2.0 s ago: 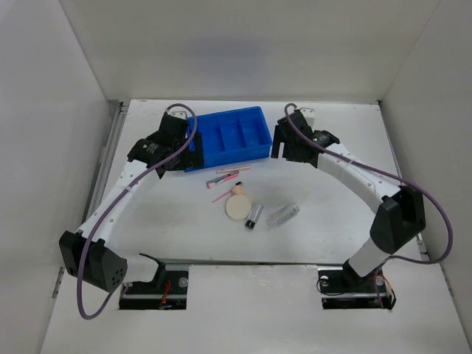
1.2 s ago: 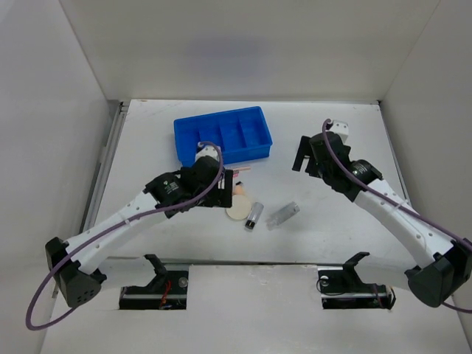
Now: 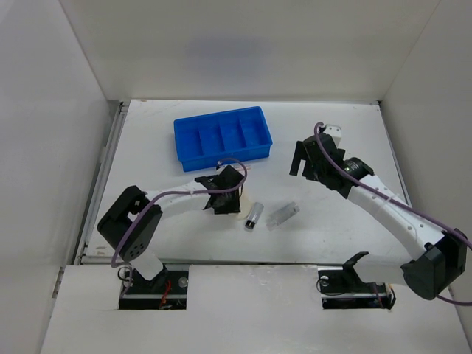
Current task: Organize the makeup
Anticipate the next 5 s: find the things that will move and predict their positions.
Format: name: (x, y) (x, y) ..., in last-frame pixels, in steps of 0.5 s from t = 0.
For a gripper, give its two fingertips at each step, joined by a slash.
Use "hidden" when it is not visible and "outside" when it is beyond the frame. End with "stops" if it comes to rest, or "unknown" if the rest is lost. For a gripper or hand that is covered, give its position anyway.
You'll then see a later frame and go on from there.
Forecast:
round cream powder puff: (238, 206) (229, 194) (200, 141) (193, 135) (191, 140) stops
beige makeup sponge: hidden hidden (235, 195) (235, 195) (235, 195) (235, 195) (235, 195) (235, 195) (237, 189) (229, 176) (207, 156)
robot's left gripper: (228, 211)/(237, 210) (220, 199)/(222, 199) (189, 138)/(191, 138) (183, 133)/(185, 132) (176, 139)/(181, 138) (181, 134)/(195, 132) (229, 185)/(246, 183) (233, 191)/(245, 186) (232, 193)/(234, 192) (225, 162)/(227, 161) (195, 134)/(197, 134)

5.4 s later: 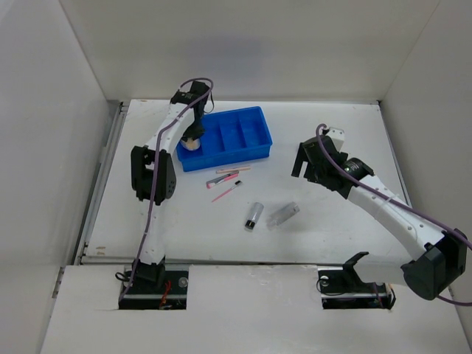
beige makeup sponge: (190, 142) (196, 150) stops
small clear bottle with black cap: (254, 216) (254, 216) (254, 216) (253, 214) (245, 196) (232, 171) (219, 145) (210, 139) (206, 139) stops
clear plastic bottle: (283, 215) (283, 215) (283, 215) (283, 215) (283, 215) (283, 215) (283, 215) (283, 215) (283, 215) (274, 202) (243, 156)
robot's left gripper: (186, 140)/(193, 139) (201, 145)/(212, 144) (243, 199)/(264, 208) (246, 216)/(259, 221) (239, 193)/(248, 196) (212, 120)/(221, 118) (211, 134)/(220, 132) (210, 136)/(230, 136) (267, 194)/(285, 210) (272, 212)/(281, 222) (254, 177)/(264, 182)
robot's right gripper: (298, 169)/(324, 175) (301, 168)/(327, 175) (304, 171)/(330, 179) (305, 171)/(331, 179) (311, 164)/(338, 173) (313, 159)/(339, 169) (312, 159)/(338, 169) (313, 159)/(339, 169) (321, 157)/(346, 169) (324, 161)/(350, 173) (324, 160)/(350, 172)

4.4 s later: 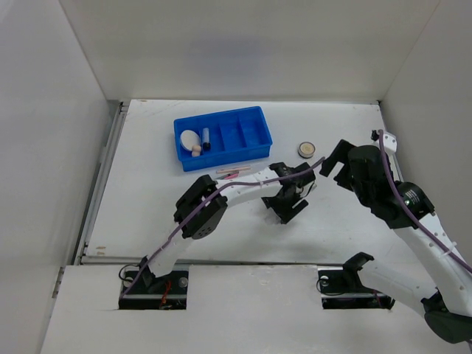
clear plastic bottle: (282, 213) (251, 167) (222, 127) (216, 132) (217, 139) stops
small round powder jar: (306, 150) (306, 150) (306, 150) (306, 150) (306, 150) (306, 150) (306, 150) (306, 150) (305, 150) (306, 147) (271, 122)
robot's left gripper: (270, 208)/(283, 222) (262, 193)/(271, 199) (218, 128)/(228, 126) (207, 134)/(217, 132) (202, 135)/(222, 131) (200, 134)/(223, 133) (182, 145)/(205, 143) (182, 147)/(205, 146) (182, 148)/(206, 147) (182, 149)/(206, 148) (178, 148)/(202, 148)
robot's right gripper: (324, 161)/(350, 173) (324, 161)/(350, 173) (323, 159)/(348, 172) (320, 159)/(346, 171) (319, 160)/(345, 171) (298, 144)/(322, 154) (291, 136)/(311, 144) (297, 142)/(317, 150) (297, 148)/(314, 155) (300, 148)/(314, 153) (265, 116)/(281, 119)

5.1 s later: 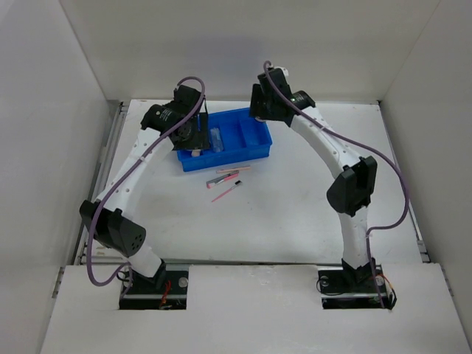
small round powder jar: (261, 114) (249, 125) (250, 131) (251, 137) stops
thin pink brush with black head: (227, 192) (227, 192) (227, 192) (227, 192) (227, 192) (227, 192) (226, 191) (229, 176) (238, 137) (234, 133) hidden
robot's left gripper: (177, 147)/(201, 146) (173, 146)/(197, 144) (172, 147)/(197, 146) (175, 155)/(199, 155) (206, 176)/(221, 179) (222, 194)/(232, 199) (221, 189)/(229, 192) (231, 195)/(233, 196) (244, 129)/(247, 129) (233, 131)/(236, 131) (228, 132)/(235, 132)
robot's right gripper: (254, 112)/(271, 114) (241, 125)/(258, 126) (242, 127)/(263, 128) (266, 124)/(290, 127) (313, 164)/(331, 172) (318, 162)/(334, 170) stops

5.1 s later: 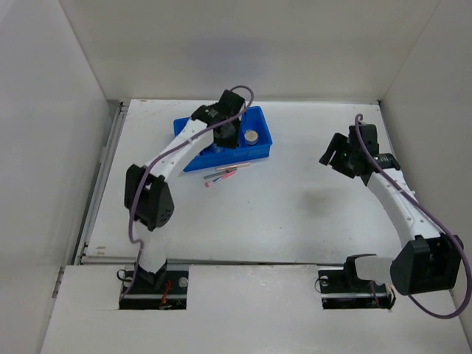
pink makeup brush with pink bristles: (221, 178) (221, 178) (221, 178) (221, 178) (229, 183) (242, 181) (237, 128) hidden hidden hidden hidden
robot's left gripper: (229, 146)/(233, 147) (213, 176)/(225, 181) (216, 177)/(227, 182) (221, 176)/(227, 179) (228, 183)/(231, 185) (241, 180)/(244, 181) (236, 124)/(239, 123) (224, 130)/(239, 126) (232, 159)/(242, 163) (215, 170)/(229, 177) (211, 172)/(222, 177)

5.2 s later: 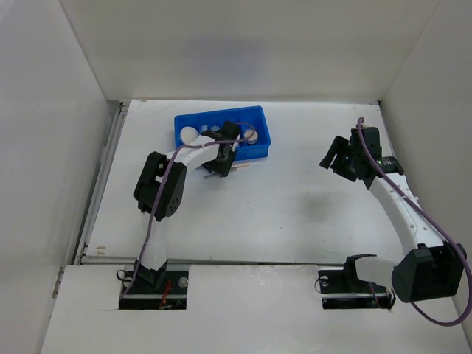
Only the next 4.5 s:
grey makeup pencil: (221, 173) (222, 175) (223, 178) (229, 183) (241, 174) (239, 135) (237, 129) hidden hidden hidden
robot's left gripper: (212, 172)/(221, 175) (214, 175)/(224, 179) (215, 177)/(224, 180) (226, 183)/(231, 185) (240, 197)/(242, 198) (238, 123)/(241, 123) (233, 133)/(236, 132) (231, 131)/(233, 131) (229, 165)/(244, 174) (227, 167)/(240, 176)

